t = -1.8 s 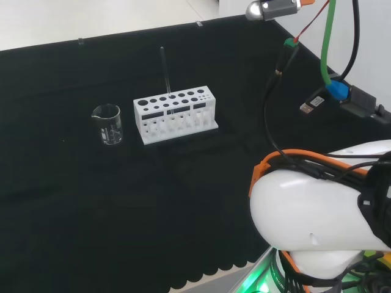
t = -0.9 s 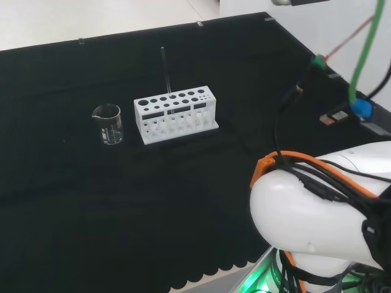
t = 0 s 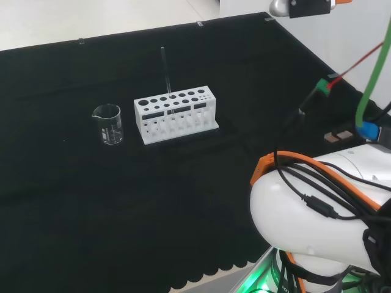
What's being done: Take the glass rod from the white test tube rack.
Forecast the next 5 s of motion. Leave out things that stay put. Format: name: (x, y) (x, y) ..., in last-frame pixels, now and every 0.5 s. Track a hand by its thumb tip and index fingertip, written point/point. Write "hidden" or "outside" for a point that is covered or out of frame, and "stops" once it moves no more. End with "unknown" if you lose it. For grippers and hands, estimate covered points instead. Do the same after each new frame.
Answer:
five-fingered robot hand: outside outside outside outside (189, 5)/(188, 1) (181, 10)/(181, 4) (173, 13)/(173, 5) (164, 16)/(164, 6) (157, 21)/(157, 9) (152, 27)/(150, 14) (153, 29)/(151, 17)

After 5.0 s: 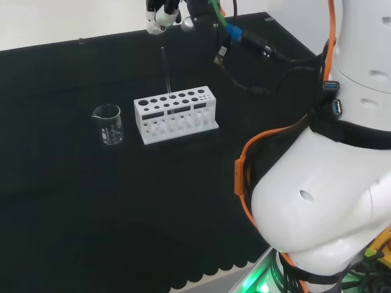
clear glass rod: (168, 84) (168, 84) (168, 84) (168, 84) (168, 84) (168, 84) (168, 84) (168, 84) (169, 83) (168, 77) (168, 71)
five-fingered robot hand: (153, 29)/(151, 17) (159, 34)/(158, 22) (164, 39)/(163, 27) (165, 45)/(163, 33) (164, 51)/(162, 39) (163, 55)/(161, 43) (162, 59)/(160, 48) (162, 58)/(160, 52) (164, 57)/(161, 51) (163, 50)/(161, 44) (163, 43)/(161, 37)

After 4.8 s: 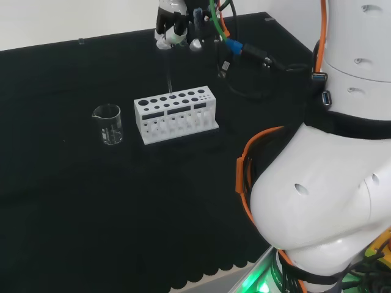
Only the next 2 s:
clear glass rod: (168, 73) (169, 68) (169, 63) (167, 59) (166, 52)
five-fingered robot hand: (162, 45)/(160, 39) (164, 39)/(162, 33) (165, 34)/(164, 28) (164, 30)/(162, 24) (162, 23)/(161, 16)

